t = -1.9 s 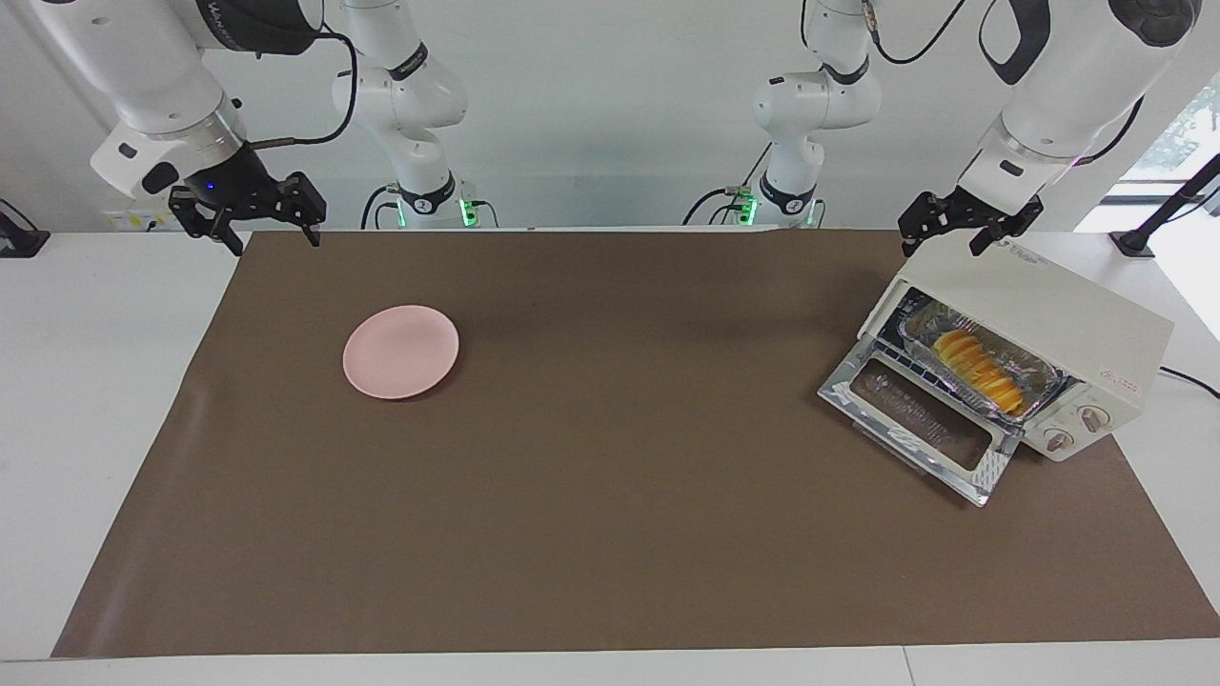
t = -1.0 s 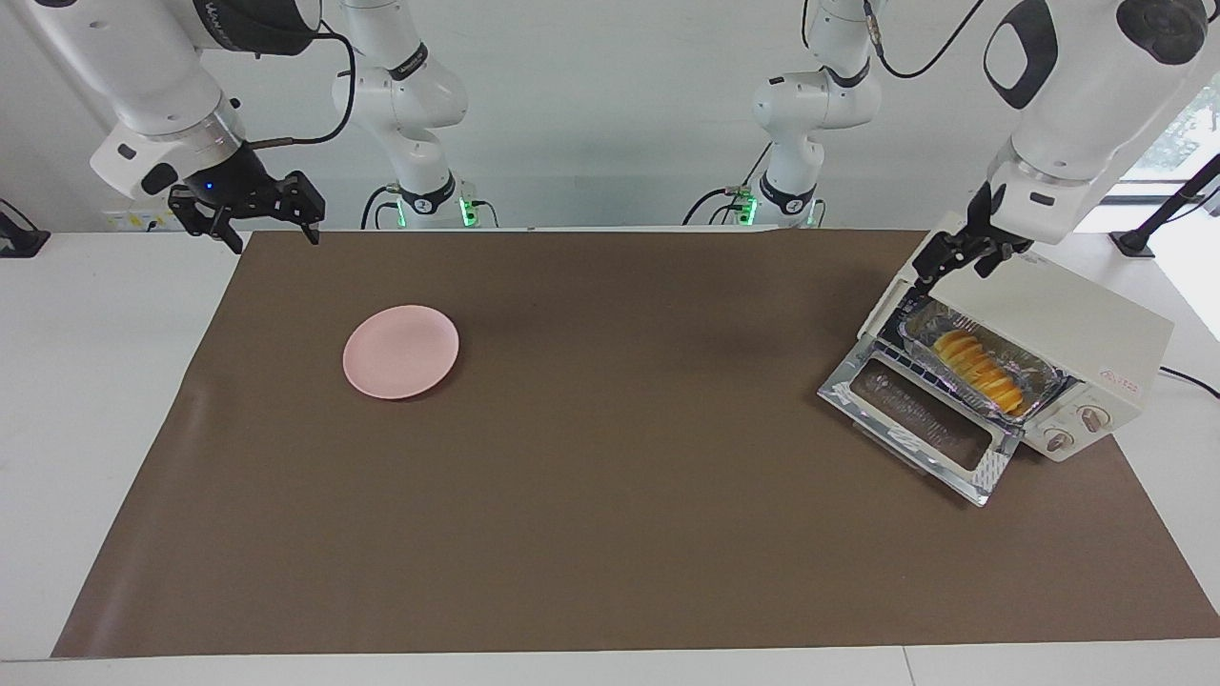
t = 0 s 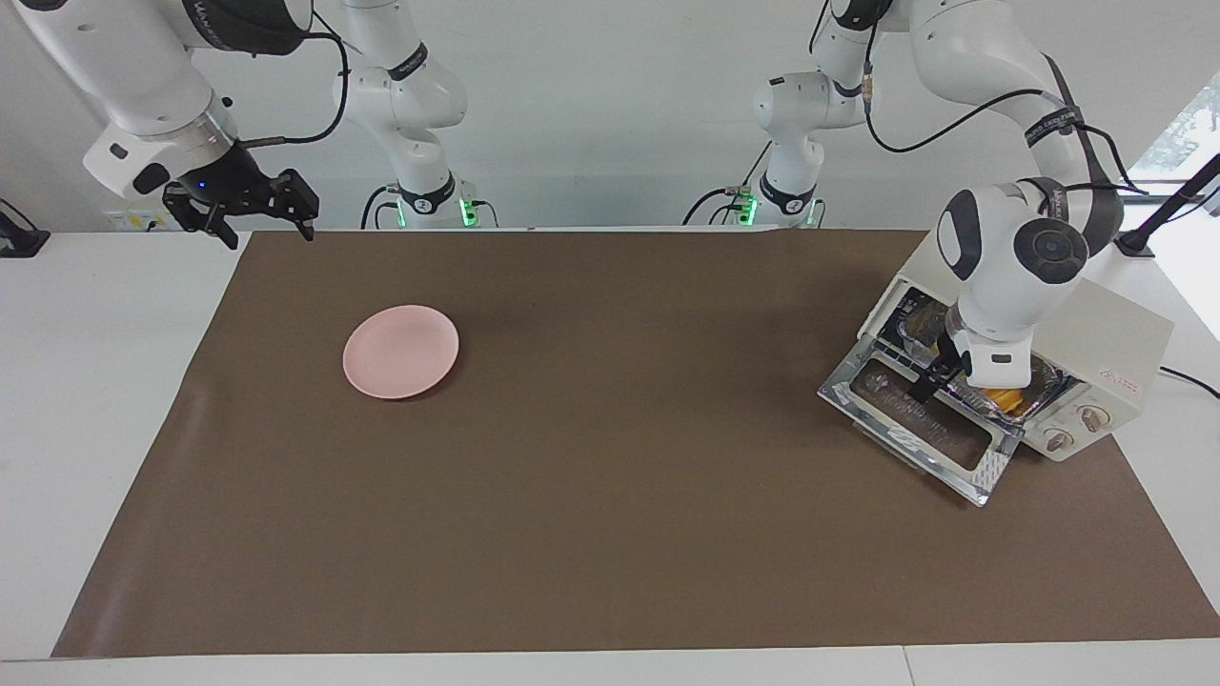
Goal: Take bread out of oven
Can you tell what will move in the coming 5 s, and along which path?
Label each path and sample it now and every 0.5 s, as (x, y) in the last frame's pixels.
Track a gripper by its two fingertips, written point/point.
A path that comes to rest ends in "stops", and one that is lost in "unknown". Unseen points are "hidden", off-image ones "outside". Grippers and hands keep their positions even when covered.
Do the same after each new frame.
ridged yellow bread loaf: (980, 370) (980, 372) (967, 392) (824, 411) (679, 415) stops
aluminium foil tray: (980, 364) (980, 367) (968, 385) (831, 401) (689, 404) (670, 404) stops
robot's left gripper: (923, 398)/(958, 363) (912, 387)/(939, 361) (923, 377)/(924, 376) (748, 391)/(749, 390) (635, 385)/(636, 385) (624, 383)/(625, 383) (630, 387)/(645, 386) (713, 390)/(768, 373) (885, 274)/(945, 263) (895, 219)/(957, 217) (895, 226)/(956, 225)
robot's right gripper: (236, 243)/(307, 235) (232, 242)/(303, 235) (230, 242)/(300, 235) (230, 242)/(300, 235) (230, 241)/(300, 235) (226, 241)/(296, 235) (228, 241)/(298, 235) (262, 259)/(331, 254) (380, 300)/(443, 303) (490, 349)/(548, 361) (562, 396)/(615, 416)

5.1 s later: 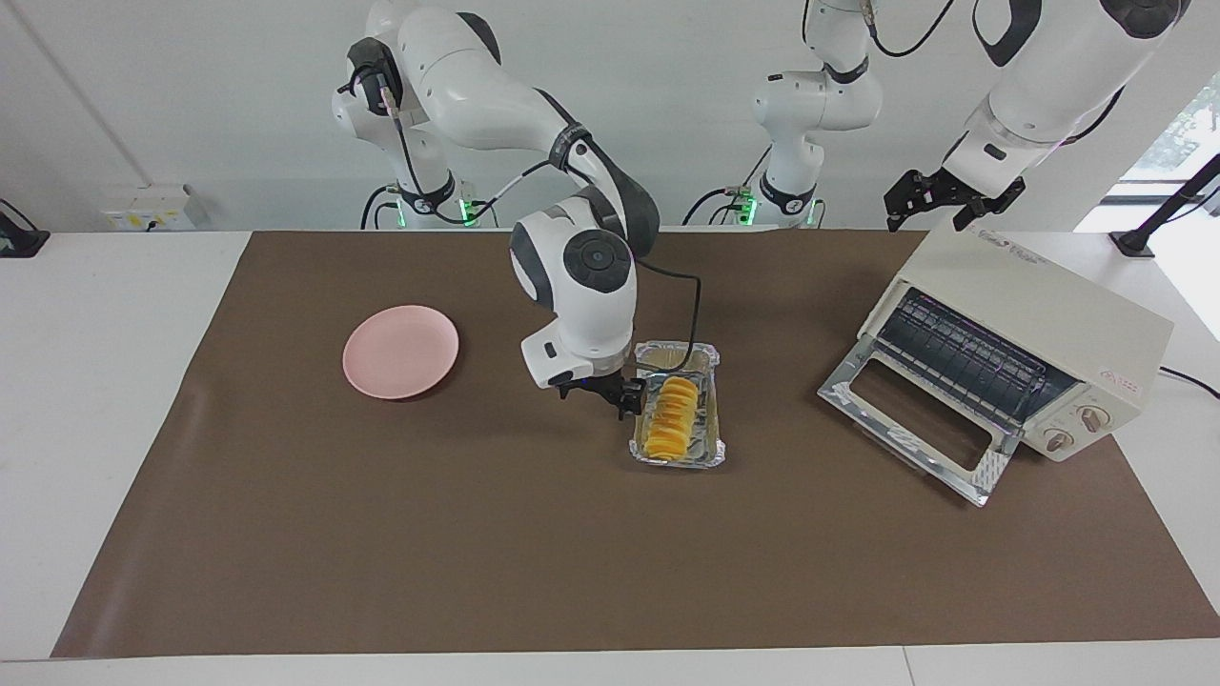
ridged yellow bread loaf: (671, 417) (671, 417) (669, 417) (658, 421) (614, 427) (543, 446) (483, 475) (423, 505) stops
aluminium foil tray: (677, 404) (677, 404) (677, 404) (666, 408) (622, 414) (551, 434) (488, 463) (425, 492) (416, 495) stops
robot's right gripper: (566, 396)/(619, 415) (602, 393)/(653, 407) (613, 396)/(657, 404) (630, 403)/(634, 403) (592, 396)/(593, 397) (453, 427)/(454, 427) (373, 470)/(374, 470) (379, 492)/(380, 492) (342, 475)/(389, 466) (353, 474)/(415, 463) (394, 493)/(454, 483)

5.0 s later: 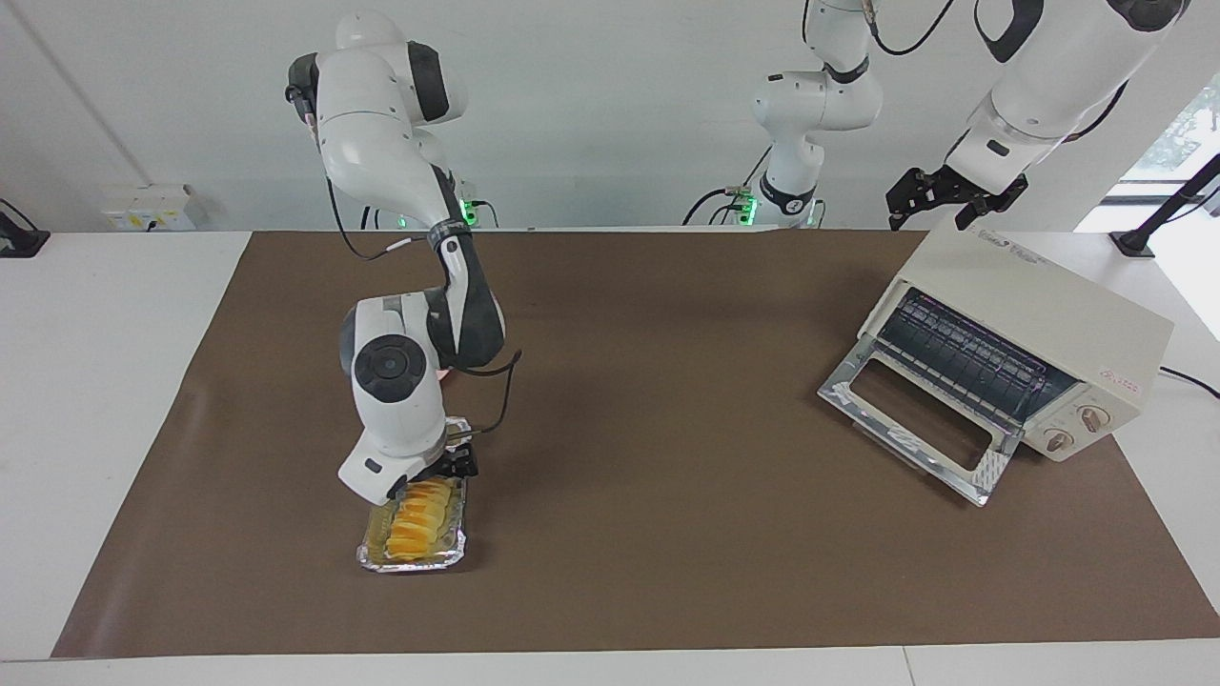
ridged yellow bread loaf: (421, 507) (421, 507) (421, 507) (421, 499) (418, 466) (408, 384) (386, 335) stops
robot's right gripper: (394, 493)/(454, 483) (391, 501)/(451, 491) (395, 509)/(449, 500) (412, 508)/(428, 505) (418, 472)/(427, 471) (404, 381)/(413, 380) (384, 331)/(392, 329) (383, 335)/(390, 333) (375, 337)/(392, 332) (348, 331)/(398, 316) (323, 325)/(379, 309)

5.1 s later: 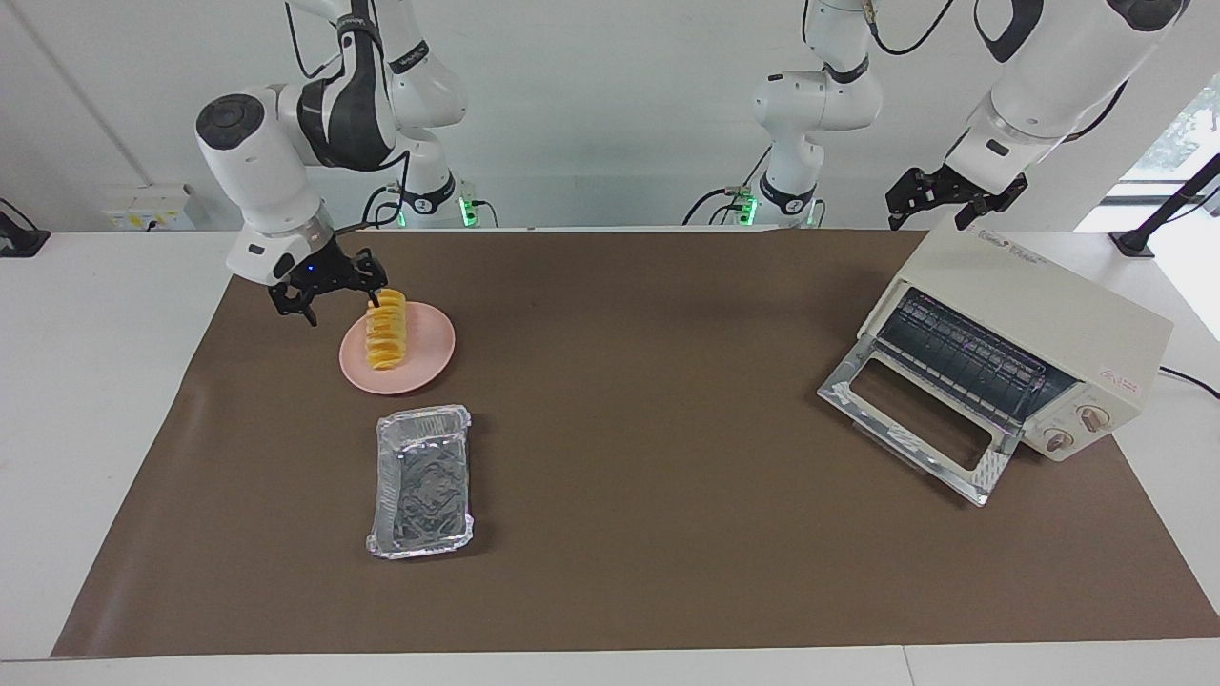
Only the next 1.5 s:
robot's right gripper: (316, 321)/(374, 305) (272, 263)/(338, 246) (232, 206)/(302, 192) (228, 226)/(299, 215)

